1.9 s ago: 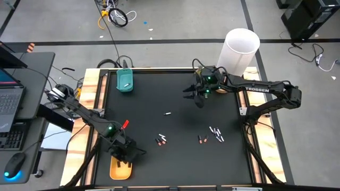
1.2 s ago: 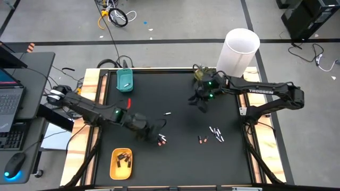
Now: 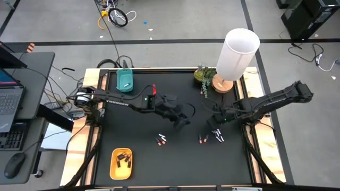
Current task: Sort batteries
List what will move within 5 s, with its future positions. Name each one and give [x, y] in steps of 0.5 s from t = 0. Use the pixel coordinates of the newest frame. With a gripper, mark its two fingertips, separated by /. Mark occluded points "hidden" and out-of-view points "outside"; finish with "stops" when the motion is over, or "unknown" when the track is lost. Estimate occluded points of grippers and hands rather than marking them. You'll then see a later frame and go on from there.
white and black battery: [211, 129] hidden hidden hidden hidden hidden hidden [195, 108] [197, 101] [200, 101] [200, 100]
white and black battery: [218, 131] [218, 131] [218, 131] [218, 131] [220, 130] [224, 128] [229, 125] [233, 123] [236, 121] stops
left gripper: [187, 125]/[190, 120] [189, 133]/[192, 128] [190, 135]/[193, 131] [190, 139]/[193, 134] [190, 139]/[193, 134] [190, 137]/[193, 133] [188, 136]/[191, 132] [191, 130]/[194, 126] [198, 117]/[199, 112] [202, 109]/[200, 103] [202, 108]/[200, 102]
right gripper: [211, 128]/[209, 124] [209, 132]/[209, 127] [209, 133]/[212, 128] [209, 133]/[213, 129] [209, 131]/[212, 129] [206, 129]/[208, 127] [199, 120]/[201, 118] [195, 107]/[195, 105] [197, 100]/[197, 98] [199, 99]/[200, 97] [200, 98]/[200, 96]

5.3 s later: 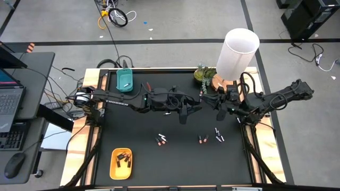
white and black battery: [200, 99] [200, 99] [198, 97] [192, 88] hidden hidden hidden hidden [129, 79] hidden hidden
left gripper: [202, 108]/[200, 102] [202, 105]/[201, 101] [200, 101]/[199, 98] [184, 88]/[183, 86] [140, 75]/[139, 73] [131, 75]/[129, 73] [129, 77]/[127, 75] [130, 77]/[127, 74] [133, 73]/[130, 70] [148, 80]/[146, 75] [164, 97]/[163, 92]
right gripper: [200, 97]/[200, 94] [200, 97]/[200, 95] [200, 97]/[201, 94] [202, 93]/[202, 88] [200, 91]/[201, 87] [196, 98]/[196, 93] [195, 99]/[195, 94] [195, 99]/[195, 94] [195, 98]/[195, 94] [208, 113]/[208, 109] [215, 121]/[217, 117]

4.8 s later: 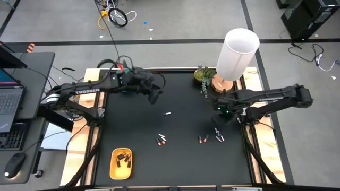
left gripper: [161, 92]/[161, 88] [167, 104]/[167, 99] [167, 110]/[167, 105] [167, 111]/[167, 106] [166, 112]/[167, 107] [166, 113]/[166, 107] [165, 114]/[166, 109] stops
right gripper: [214, 119]/[213, 115] [218, 124]/[223, 121] [223, 121]/[228, 119] [227, 122]/[232, 119] [229, 122]/[234, 119] [231, 122]/[236, 119] [233, 122]/[238, 119] [232, 118]/[237, 115] [229, 113]/[234, 109] [231, 118]/[236, 114] [234, 120]/[239, 117]

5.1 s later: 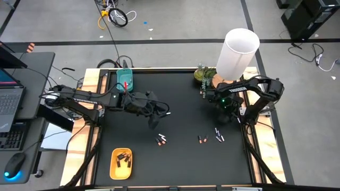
white and black battery: [238, 120] [237, 121] [236, 122] [235, 123] [228, 123] [215, 118] [193, 107] [178, 100] [174, 99] [171, 99] [169, 99]
left gripper: [165, 115]/[166, 110] [165, 116]/[166, 112] [166, 118]/[167, 113] [166, 119]/[167, 114] [166, 119]/[167, 114] [166, 117]/[167, 113] [165, 113]/[166, 108] [164, 110]/[164, 105] [167, 108]/[166, 103] [170, 106]/[168, 101] [171, 103]/[169, 100]
right gripper: [234, 120]/[240, 117] [234, 121]/[238, 118] [234, 122]/[237, 120] [232, 122]/[235, 120] [226, 122]/[228, 120] [213, 117]/[215, 115] [192, 105]/[194, 104] [178, 99]/[178, 96] [175, 99]/[175, 96] [171, 99]/[171, 96] [169, 99]/[169, 96]

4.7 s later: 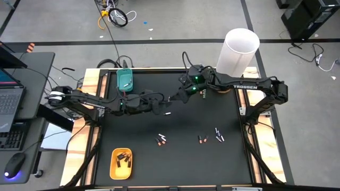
left gripper: [171, 105]/[169, 100] [171, 102]/[169, 100] [167, 100]/[166, 97] [146, 88]/[145, 86] [132, 81]/[131, 79] [130, 82]/[128, 80] [130, 83]/[128, 80] [132, 80]/[129, 76] [143, 80]/[141, 76] [157, 87]/[156, 84] [164, 86]/[163, 84]
right gripper: [169, 99]/[169, 97] [169, 99]/[169, 96] [172, 97]/[171, 94] [176, 95]/[176, 92] [179, 96]/[178, 93] [179, 97]/[179, 94] [180, 97]/[179, 94] [182, 94]/[182, 91] [185, 92]/[184, 89] [185, 95]/[184, 92] [187, 97]/[186, 94]

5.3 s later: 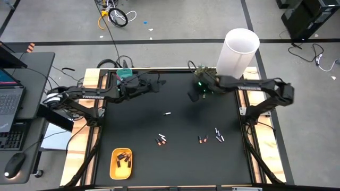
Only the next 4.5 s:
left gripper: [166, 82]/[165, 80] [164, 82]/[163, 80] [164, 83]/[163, 81] [166, 80]/[164, 78] [167, 73]/[166, 70] [167, 72]/[166, 69] stops
right gripper: [189, 96]/[188, 93] [198, 107]/[198, 104] [194, 97]/[194, 94] [185, 98]/[184, 95] [187, 97]/[186, 94] [189, 99]/[189, 96] [191, 100]/[190, 97] [189, 100]/[188, 97] stops

